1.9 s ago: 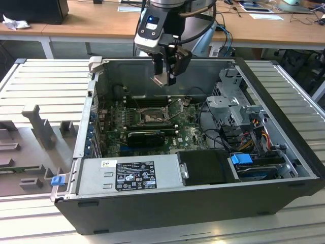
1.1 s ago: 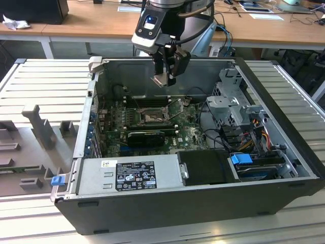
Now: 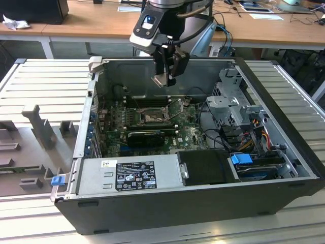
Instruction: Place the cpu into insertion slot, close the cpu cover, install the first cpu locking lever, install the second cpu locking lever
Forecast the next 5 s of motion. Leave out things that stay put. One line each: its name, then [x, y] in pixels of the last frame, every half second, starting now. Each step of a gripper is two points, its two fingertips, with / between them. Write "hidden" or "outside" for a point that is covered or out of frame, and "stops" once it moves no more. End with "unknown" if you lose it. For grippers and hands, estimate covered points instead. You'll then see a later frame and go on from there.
square silver CPU: [162, 80] [163, 80] [163, 81] [163, 81] [163, 82] [163, 83] [163, 86] [163, 88] [163, 89] [163, 93] [163, 95]
gripper: [169, 86]/[161, 76] [169, 86]/[161, 76] [169, 86]/[161, 76] [169, 87]/[162, 77] [168, 88]/[163, 77] [168, 90]/[163, 79] [168, 93]/[163, 82] [167, 95]/[163, 84] [166, 97]/[164, 86] [166, 100]/[164, 89] [166, 102]/[163, 91]

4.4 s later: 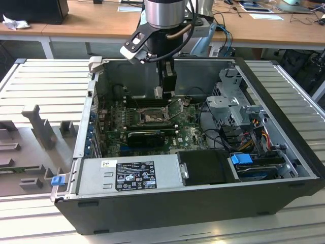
square silver CPU: [163, 92] [163, 94] [163, 96] [162, 99] [162, 102] [162, 104] [161, 106] [160, 107] [158, 108] [156, 108] [155, 110]
gripper: [166, 99]/[164, 89] [166, 102]/[163, 91] [165, 104]/[163, 93] [165, 106]/[163, 95] [164, 108]/[162, 98] [164, 111]/[162, 100] [163, 114]/[161, 103] [161, 115]/[159, 104] [159, 115]/[158, 105] [157, 115]/[156, 105] [155, 117]/[154, 106]

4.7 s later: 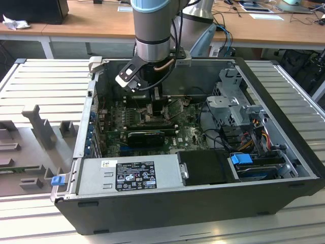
square silver CPU: [155, 109] [154, 110] [153, 111] [153, 112] [153, 113] stops
metal CPU socket cover: [174, 109] [174, 109] [174, 109] [174, 109] [174, 109] [174, 109] [174, 109] [171, 108] [169, 107] stops
gripper: [156, 116]/[155, 105] [154, 118]/[153, 107] [154, 119]/[153, 109] [154, 120]/[153, 110] [154, 121]/[153, 110] [154, 121]/[153, 110] [154, 121]/[153, 111] [154, 121]/[153, 111] [154, 122]/[153, 110] [154, 120]/[153, 109] [154, 117]/[153, 112]

